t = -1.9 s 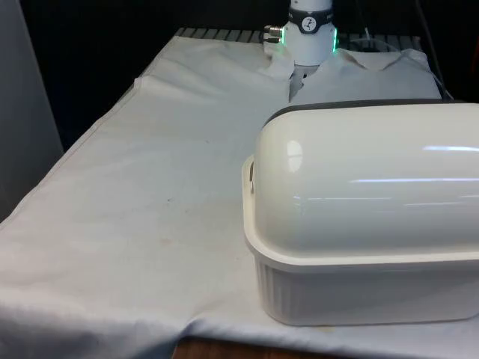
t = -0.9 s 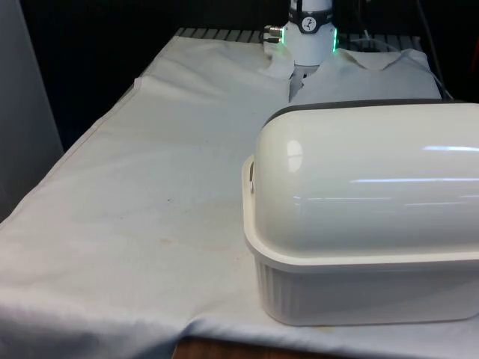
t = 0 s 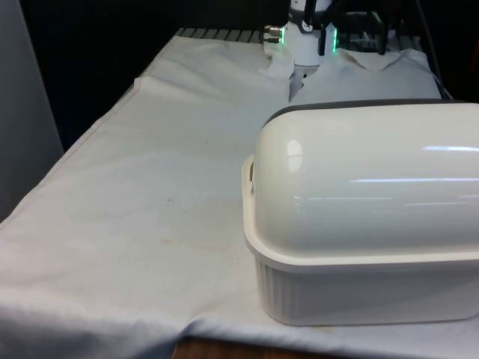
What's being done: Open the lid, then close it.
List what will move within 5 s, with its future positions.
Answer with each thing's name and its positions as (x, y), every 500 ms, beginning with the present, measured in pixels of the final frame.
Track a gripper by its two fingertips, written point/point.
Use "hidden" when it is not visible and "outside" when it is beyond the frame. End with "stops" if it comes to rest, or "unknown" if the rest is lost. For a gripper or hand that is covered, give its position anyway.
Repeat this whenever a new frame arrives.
black two-finger gripper: (321, 55)/(381, 55) (329, 77)/(388, 76) (329, 100)/(387, 100) (328, 111)/(386, 111) (325, 121)/(383, 120) (317, 128)/(374, 127) (314, 132)/(368, 131) (333, 138)/(348, 138) (347, 138)/(352, 138) (356, 138)/(362, 138) (356, 139)/(362, 139)

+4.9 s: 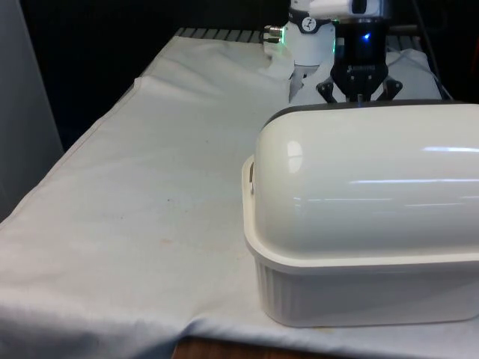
black two-finger gripper: (356, 140)/(362, 140) (356, 137)/(362, 137) (357, 135)/(363, 135) (359, 126)/(365, 126) (362, 118)/(368, 118) (364, 111)/(370, 111) (368, 99)/(374, 99) (372, 70)/(379, 70) (377, 40)/(385, 40) (382, 19)/(389, 19) (382, 15)/(390, 15)

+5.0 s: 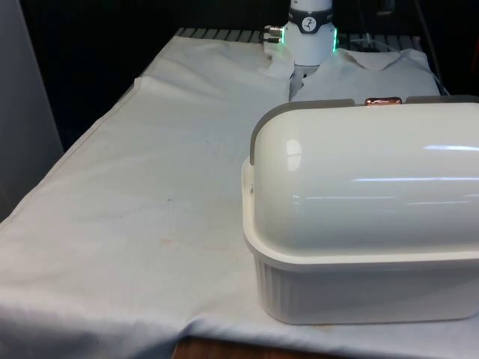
black two-finger gripper: (382, 15)/(390, 15) (374, 14)/(413, 14) (366, 14)/(436, 13) (364, 26)/(445, 27) (378, 54)/(428, 54) (390, 74)/(414, 73) (397, 87)/(410, 87) (397, 98)/(404, 98) (389, 105)/(396, 105) (381, 110)/(387, 110) (376, 110)/(382, 110)

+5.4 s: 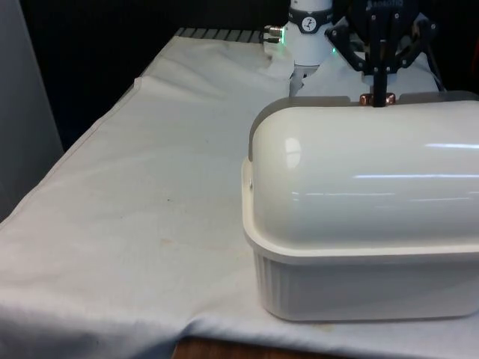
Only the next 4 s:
black two-finger gripper: (376, 108)/(382, 108) (381, 108)/(388, 108) (387, 107)/(394, 107) (389, 106)/(395, 106) (388, 105)/(394, 105) (393, 112)/(399, 112) (397, 112)/(403, 112) (396, 103)/(402, 103) (385, 96)/(391, 96)

